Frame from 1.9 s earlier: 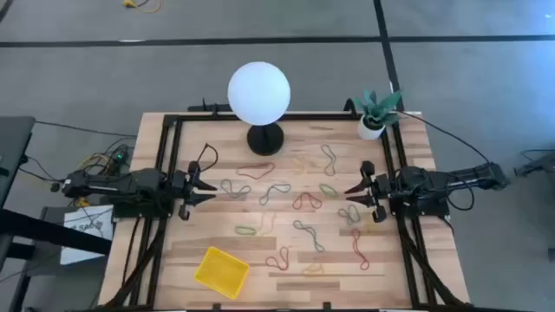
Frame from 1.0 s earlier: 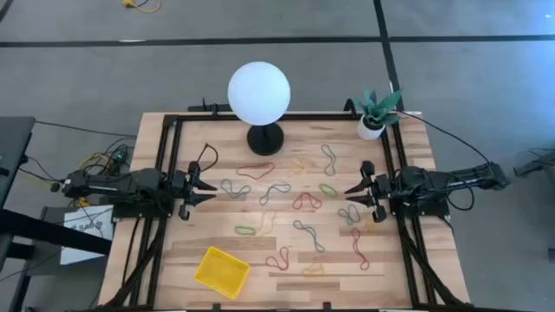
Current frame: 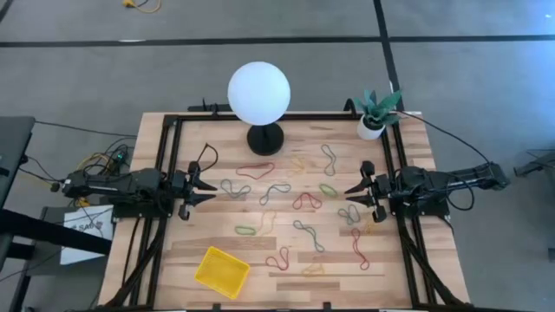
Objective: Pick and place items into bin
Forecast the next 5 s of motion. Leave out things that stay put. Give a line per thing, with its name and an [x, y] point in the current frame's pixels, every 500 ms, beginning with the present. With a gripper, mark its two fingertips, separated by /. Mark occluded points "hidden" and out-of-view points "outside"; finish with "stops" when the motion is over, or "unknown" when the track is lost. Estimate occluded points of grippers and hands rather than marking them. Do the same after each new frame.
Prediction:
robot's left gripper: [217, 190]/[216, 196] [217, 190]/[216, 196] [217, 190]/[216, 196] [217, 190]/[216, 196] [217, 190]/[216, 196] [217, 190]/[216, 196] [214, 170]/[214, 174] [213, 159]/[215, 164] [228, 189]/[230, 193] [239, 194]/[241, 198] [244, 205]/[244, 205]
robot's right gripper: [346, 197]/[345, 193] [346, 197]/[345, 193] [346, 197]/[345, 193] [346, 197]/[345, 193] [346, 197]/[345, 193] [346, 197]/[345, 193] [346, 197]/[345, 193] [348, 194]/[347, 189] [348, 183]/[348, 178] stops

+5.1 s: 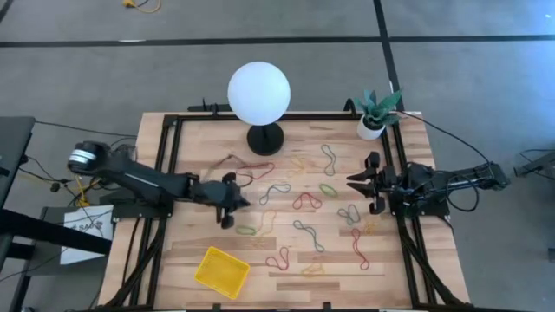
blue rubber band: [242, 198] [212, 243] [217, 253] [222, 263] [227, 274] stops
robot's left gripper: [249, 206]/[249, 206] [217, 243]/[217, 243] [213, 274]/[213, 274] [218, 259]/[218, 261] [231, 228]/[231, 233] [215, 166]/[218, 171] [218, 168]/[221, 173] [217, 172]/[220, 177] stops
robot's right gripper: [347, 183]/[347, 178] [344, 186]/[344, 182] [344, 186]/[344, 182] [344, 187]/[344, 183] [338, 182]/[338, 178] [326, 171]/[331, 164] [317, 171]/[322, 164] [321, 166]/[329, 161] [322, 166]/[330, 162] [321, 168]/[330, 165] [322, 174]/[330, 170]

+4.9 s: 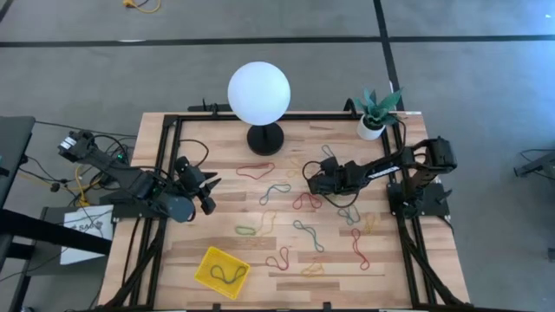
blue rubber band: [329, 160] [329, 160] [322, 164] [287, 191] [247, 239] [224, 270] [227, 274] stops
robot's left gripper: [218, 174]/[221, 178] [218, 174]/[221, 178] [217, 173]/[220, 177] [217, 171]/[220, 176] [216, 169]/[220, 173] [217, 172]/[220, 176] [217, 172]/[220, 177] [231, 186]/[233, 190] [262, 201]/[265, 204] [267, 189]/[270, 192] [268, 188]/[271, 191]
robot's right gripper: [321, 174]/[330, 170] [326, 174]/[332, 172] [323, 172]/[323, 172] [284, 202]/[284, 202] [241, 256]/[241, 256] [218, 284]/[218, 284] [222, 280]/[221, 270] [261, 233]/[262, 222] [312, 186]/[314, 177] [316, 208]/[317, 201] [317, 211]/[318, 205]

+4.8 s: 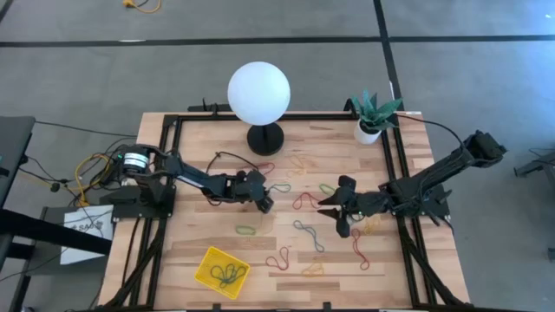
blue rubber band: [274, 193] [276, 195] [251, 228] [218, 275] [219, 277] [218, 274] stops
blue rubber band: [310, 236] [310, 236] [310, 236] [310, 236] [310, 236] [310, 236] [310, 236] [310, 236] [288, 248] [267, 261] [249, 269]
robot's left gripper: [265, 189]/[268, 192] [269, 191]/[270, 192] [260, 224]/[260, 224] [217, 271]/[217, 271] [222, 266]/[222, 266] [223, 260]/[222, 266] [229, 210]/[230, 215] [229, 204]/[231, 210] [229, 204]/[231, 210] [229, 201]/[230, 207] [218, 179]/[221, 184]
robot's right gripper: [317, 211]/[318, 204] [315, 214]/[316, 207] [314, 229]/[314, 222] [312, 243]/[312, 236] [302, 241]/[303, 235] [302, 231]/[302, 224] [306, 229]/[308, 223] [308, 228]/[311, 222] [310, 225]/[311, 221] [278, 238]/[278, 238] [227, 269]/[227, 269]

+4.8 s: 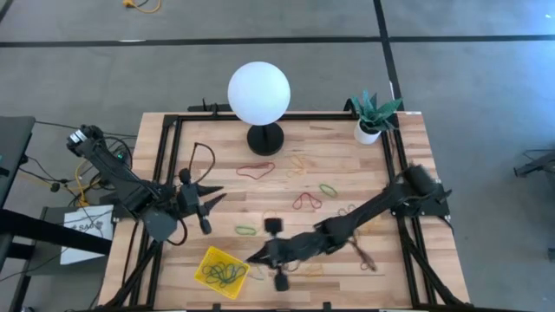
blue rubber band: [254, 269] [242, 270] [230, 272] [223, 270] stops
blue rubber band: [349, 214] [349, 214] [349, 214] [349, 214] hidden [349, 214] [349, 214] [349, 214] [349, 215] [346, 219] [318, 232]
robot's left gripper: [224, 187]/[226, 193] [217, 178]/[219, 183] [217, 178]/[219, 183] [216, 178]/[219, 183] [207, 171]/[210, 176] [205, 170]/[208, 174] [206, 170]/[208, 175] stops
robot's right gripper: [246, 260]/[246, 260] [217, 268]/[217, 268] [224, 268]/[224, 263] [245, 254]/[244, 246] [317, 195]/[318, 188] [337, 225]/[338, 219] [346, 214]/[349, 210] [349, 217]/[353, 213] [346, 220]/[350, 217] [345, 218]/[348, 215] [305, 228]/[305, 228]

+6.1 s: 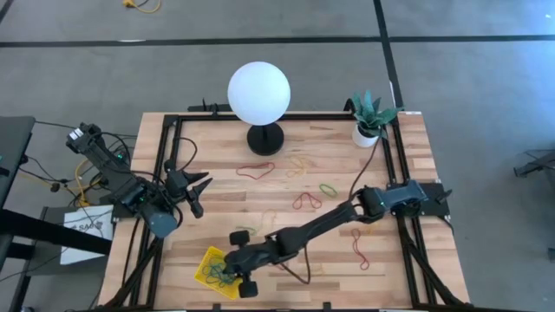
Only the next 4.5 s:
robot's left gripper: [209, 173]/[212, 178] [209, 174]/[212, 178] [211, 184]/[214, 188] [218, 189]/[221, 193] [249, 180]/[252, 184] [264, 177]/[266, 180] [261, 171]/[263, 174] [257, 174]/[259, 177] [259, 177]/[261, 180] [259, 179]/[259, 180]
robot's right gripper: [224, 273]/[224, 273] [227, 274]/[226, 269] [246, 252]/[246, 245] [317, 192]/[318, 184] [341, 209]/[342, 203] [339, 213]/[339, 209] stops

